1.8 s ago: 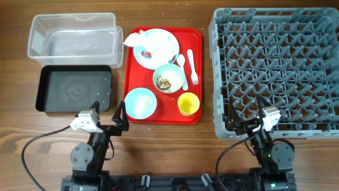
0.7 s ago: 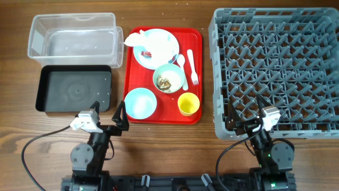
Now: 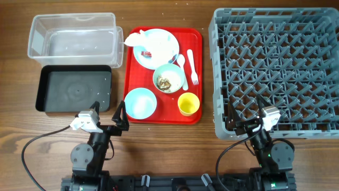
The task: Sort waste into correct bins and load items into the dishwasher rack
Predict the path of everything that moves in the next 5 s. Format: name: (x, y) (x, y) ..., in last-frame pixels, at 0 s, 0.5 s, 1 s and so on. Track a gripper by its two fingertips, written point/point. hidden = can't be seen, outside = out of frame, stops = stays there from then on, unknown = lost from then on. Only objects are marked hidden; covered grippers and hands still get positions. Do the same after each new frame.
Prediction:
crumpled white napkin: (151, 46) (151, 46) (151, 46) (151, 46) (152, 46) (153, 46) (135, 23) (92, 34) (84, 40) stops
red wrapper: (147, 54) (147, 54) (147, 54) hidden (147, 54) (146, 55) (124, 33) (101, 43) hidden (99, 48) (99, 48)
left gripper: (97, 102)/(123, 101) (101, 101)/(127, 103) (118, 79)/(124, 98) (152, 51)/(151, 71) (166, 29)/(163, 46) (163, 40)/(159, 52) (138, 20)/(136, 29) (98, 14)/(101, 28) (150, 34)/(150, 52) (178, 70)/(184, 75) (180, 77)/(186, 78)

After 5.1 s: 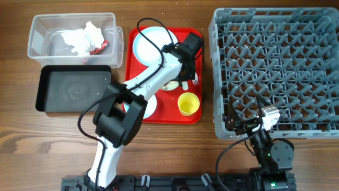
green bowl: (168, 76) (126, 78) (90, 79) (78, 73) (77, 74) hidden hidden (156, 79) stops
rice and food scraps: (167, 80) (122, 83) (84, 87) (79, 92) stops
left gripper: (180, 76)/(185, 78) (132, 72)/(133, 75) (89, 68)/(87, 72) (70, 64)/(67, 70) (79, 67)/(77, 72) (140, 78)/(144, 81) (166, 82)/(171, 84) (168, 82)/(177, 85) (171, 85)/(182, 87) (174, 89)/(185, 91) (177, 93)/(188, 94)

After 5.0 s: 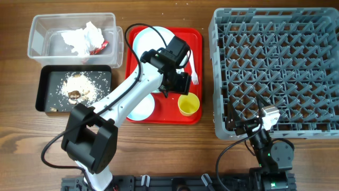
yellow cup: (189, 104) (193, 104) (191, 86) (188, 71) (189, 70) (187, 67) (209, 72) (241, 103) (242, 112) (233, 119) (233, 119)
left gripper: (177, 93)/(188, 94) (182, 99)/(189, 98) (180, 84)/(180, 86) (176, 68)/(173, 76) (176, 66)/(173, 76) (176, 60)/(172, 73) (168, 59)/(164, 66) (165, 66)/(165, 72) (168, 70)/(171, 77) (168, 70)/(171, 77) (123, 54)/(128, 69)
right gripper: (230, 103)/(258, 96) (230, 103)/(258, 96) (224, 108)/(247, 96) (208, 87)/(217, 79) (193, 74)/(195, 69) (191, 71)/(193, 66) (210, 73)/(213, 67) (237, 102)/(243, 95) (237, 110)/(244, 104) (236, 89)/(242, 74) (179, 86)/(181, 70)

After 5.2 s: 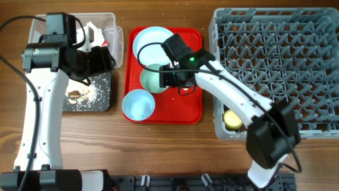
green bowl: (156, 79) (156, 83) (201, 39) (237, 20) (244, 26) (240, 31) (235, 35) (229, 38) stops
light blue bowl: (139, 105) (136, 106) (136, 105) (137, 105) (137, 105) (139, 105) (141, 104) (144, 104) (204, 81) (248, 65) (250, 61)
right gripper: (160, 85)/(161, 69) (163, 87)/(164, 78) (208, 51)/(211, 45) (240, 26)/(245, 18) (245, 27)/(250, 20) (221, 50)/(224, 43) (188, 78)/(190, 71) (155, 106)/(155, 99) (208, 84)/(212, 77) (249, 65)/(255, 58) (251, 61)/(257, 54)

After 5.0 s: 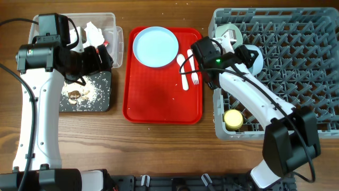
light blue bowl: (250, 60) (239, 72) hidden hidden hidden (231, 83) stops
light blue plate: (156, 47) (156, 47) (156, 47) (167, 43) (181, 38) (211, 32) (283, 30) (259, 43) stops
right gripper: (252, 60)/(257, 54) (233, 69)/(237, 62) (173, 65)/(173, 49) (177, 61)/(177, 46) (197, 58)/(198, 46) (228, 51)/(230, 42) (280, 34)/(287, 31) (244, 44)/(249, 39) (189, 60)/(191, 47) (190, 74)/(198, 73) (192, 75)/(197, 74)

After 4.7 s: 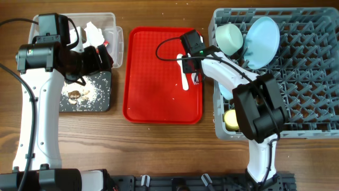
white plastic fork: (193, 67) (195, 73) (247, 90) (249, 97) (250, 102) hidden hidden (250, 102) stops
white plastic spoon: (183, 72) (183, 72) (183, 72) (183, 72) (183, 72) (183, 72) (182, 73) (189, 74) (236, 98) hidden hidden
right gripper: (191, 73)/(197, 72) (193, 76)/(198, 76) (239, 81)/(244, 80) (211, 71)/(213, 61) (188, 66)/(191, 56) (179, 64)/(186, 63) (177, 64)/(182, 63) (187, 64)/(192, 64) (231, 81)/(239, 81) (244, 94)/(259, 90) (233, 99)/(257, 93)

